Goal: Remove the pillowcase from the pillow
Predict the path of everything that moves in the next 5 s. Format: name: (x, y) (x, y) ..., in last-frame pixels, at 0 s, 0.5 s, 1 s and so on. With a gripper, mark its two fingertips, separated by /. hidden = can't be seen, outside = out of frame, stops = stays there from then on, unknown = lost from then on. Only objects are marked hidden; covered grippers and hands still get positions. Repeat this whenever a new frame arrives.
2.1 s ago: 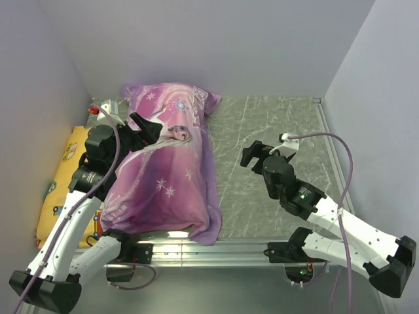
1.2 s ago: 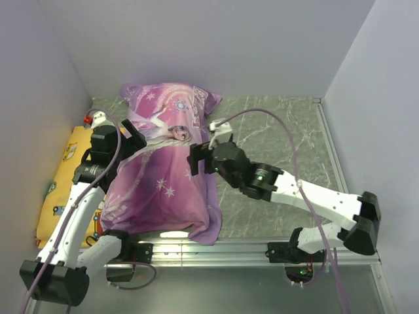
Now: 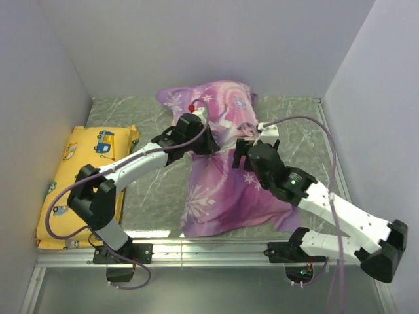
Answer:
pink and purple pillowcase: (230, 162) (235, 162) (236, 162) (243, 165) (244, 168) (236, 162) (228, 152) (233, 147) (234, 144) (233, 146) (233, 151)
robot's left gripper: (217, 149)/(219, 149) (205, 139)/(219, 136) (187, 126)/(201, 118) (200, 131)/(208, 124) (205, 127)/(205, 127) (223, 109)/(223, 109) (232, 119)/(232, 119) (243, 110)/(243, 110) (248, 110)/(249, 110) (240, 117)/(240, 117) (243, 122)/(247, 120)
robot's right gripper: (234, 153)/(256, 152) (210, 176)/(233, 168) (230, 173)/(230, 173) (243, 175)/(243, 175) (248, 170)/(248, 170) (286, 149)/(286, 149) (268, 154)/(279, 156) (279, 114)/(300, 122) (233, 176)/(251, 178) (258, 148)/(274, 157) (269, 137)/(284, 147)

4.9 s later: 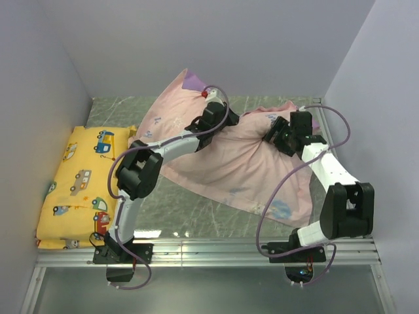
pink and purple pillowcase: (232, 150) (236, 152) (232, 159) (229, 153) (229, 153) (235, 149) stops
robot's left gripper: (240, 121)/(241, 120) (242, 123)/(254, 119) (215, 111)/(234, 104) (153, 150)/(171, 138) (161, 153)/(163, 152) (153, 148)/(153, 148) (162, 146)/(163, 146) (171, 138)/(189, 132) (181, 156)/(185, 155) (165, 168)/(165, 168) (175, 169)/(175, 169)
robot's right gripper: (265, 139)/(279, 149) (275, 133)/(291, 143) (267, 122)/(286, 130) (204, 144)/(224, 141) (193, 149)/(198, 147) (244, 140)/(244, 140) (245, 153)/(245, 153) (242, 153)/(242, 153) (242, 153)/(242, 153) (240, 155)/(240, 155) (232, 153)/(247, 152)

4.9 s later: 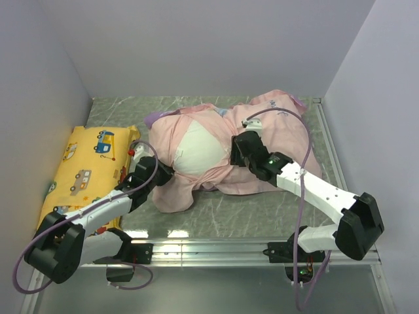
pink and purple pillowcase: (236, 147) (237, 147) (237, 147) (238, 148) (245, 141) (247, 134) stops
white pillow: (229, 145) (229, 145) (229, 145) (230, 146) (238, 140) (242, 135) (241, 136) (240, 137) (240, 137) (241, 137) (243, 135)
robot's left gripper: (174, 170)/(174, 170) (175, 169)/(175, 169) (175, 170)/(175, 170) (174, 170)/(174, 170) (179, 173)/(179, 173) (183, 176)/(183, 176) (187, 176)/(187, 176) (184, 179)/(184, 179) (181, 180)/(181, 180) (180, 181)/(180, 181) (181, 172)/(181, 172)
robot's right gripper: (233, 155)/(245, 154) (216, 145)/(233, 142) (185, 167)/(202, 157) (185, 167)/(199, 159) (199, 149)/(199, 149) (217, 139)/(217, 139) (224, 134)/(224, 134) (221, 113)/(221, 113) (187, 169)/(202, 162) (197, 167)/(198, 166) (209, 150)/(209, 150)

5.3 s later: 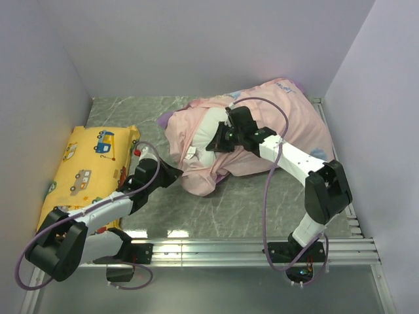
pink and purple pillowcase: (250, 133) (251, 132) (251, 132) (251, 132) (250, 134) (251, 134) (258, 132) (258, 132) (258, 132) (258, 134) (258, 137)
white pillow: (245, 132) (245, 131) (245, 131) (245, 131) (245, 132) (247, 132) (252, 130) (252, 130) (252, 131) (251, 134) (248, 141)
robot's left gripper: (181, 172)/(181, 172) (184, 161)/(188, 158) (189, 175)/(203, 164) (202, 176)/(202, 176) (197, 180)/(197, 180) (191, 203)/(192, 203) (196, 184)/(209, 175) (202, 171)/(213, 162) (202, 177)/(202, 177) (203, 185)/(203, 185) (195, 174)/(195, 174)
robot's right gripper: (208, 148)/(208, 148) (204, 147)/(204, 147) (203, 145)/(203, 145) (202, 149)/(202, 149) (200, 151)/(200, 151) (205, 135)/(205, 135) (210, 143)/(210, 143) (211, 143)/(211, 143) (211, 142)/(211, 142) (216, 134)/(216, 134) (213, 176)/(213, 176)

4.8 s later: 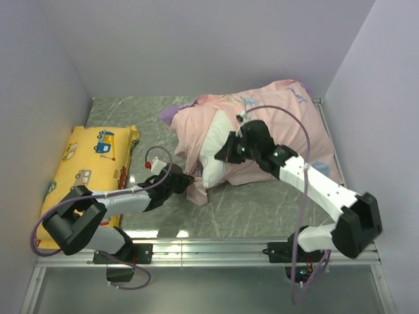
pink and purple pillowcase: (258, 136) (257, 139) (254, 139) (249, 144) (249, 143) (248, 141) (249, 142) (246, 140) (245, 133) stops
white pillow: (249, 137) (246, 145) (245, 146) (244, 147) (241, 145) (236, 143) (236, 142) (231, 136) (225, 127) (223, 128) (221, 128)
robot's left gripper: (192, 178)/(192, 178) (185, 172)/(185, 172) (164, 156)/(170, 151) (177, 154)/(193, 147) (178, 157)/(180, 156) (163, 168)/(163, 168) (169, 160)/(180, 151) (153, 135)/(166, 123) (185, 159)/(199, 151) (185, 158)/(199, 149) (197, 148)/(197, 148)
robot's right gripper: (216, 156)/(216, 156) (211, 192)/(211, 192) (219, 186)/(219, 186) (221, 189)/(221, 189) (223, 186)/(223, 186) (241, 181)/(241, 181) (233, 183)/(233, 183) (213, 162)/(213, 162) (194, 133)/(194, 133) (188, 138)/(188, 138) (187, 142)/(187, 142)

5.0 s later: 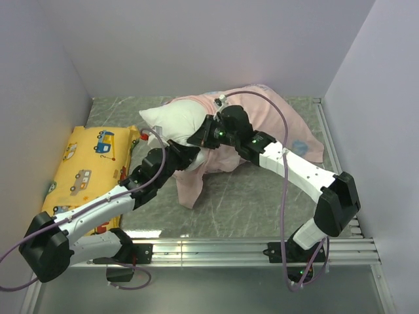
pink and purple pillowcase: (245, 132) (245, 132) (246, 133) (247, 136) (241, 137) (243, 136) (262, 147) (259, 149) (259, 148) (259, 146) (255, 139)
white pillow: (221, 128) (221, 128) (217, 128) (204, 130) (202, 147) (203, 149) (211, 150) (207, 145) (205, 144) (205, 141) (206, 132)
robot's left gripper: (197, 148)/(197, 148) (194, 151)/(195, 150) (191, 147)/(192, 147) (172, 149)/(173, 148) (176, 186)/(176, 185) (177, 188)/(177, 187) (174, 186)/(174, 185) (172, 176)/(173, 175) (171, 170)/(171, 169) (170, 167)/(171, 166) (158, 125)/(159, 124)
robot's right gripper: (187, 141)/(188, 141) (231, 129)/(247, 131) (247, 145)/(247, 145) (277, 143)/(277, 143) (247, 122)/(261, 123) (214, 127)/(220, 125) (270, 113)/(270, 113) (251, 123)/(268, 126) (254, 180)/(270, 184) (256, 169)/(256, 169) (278, 119)/(278, 119)

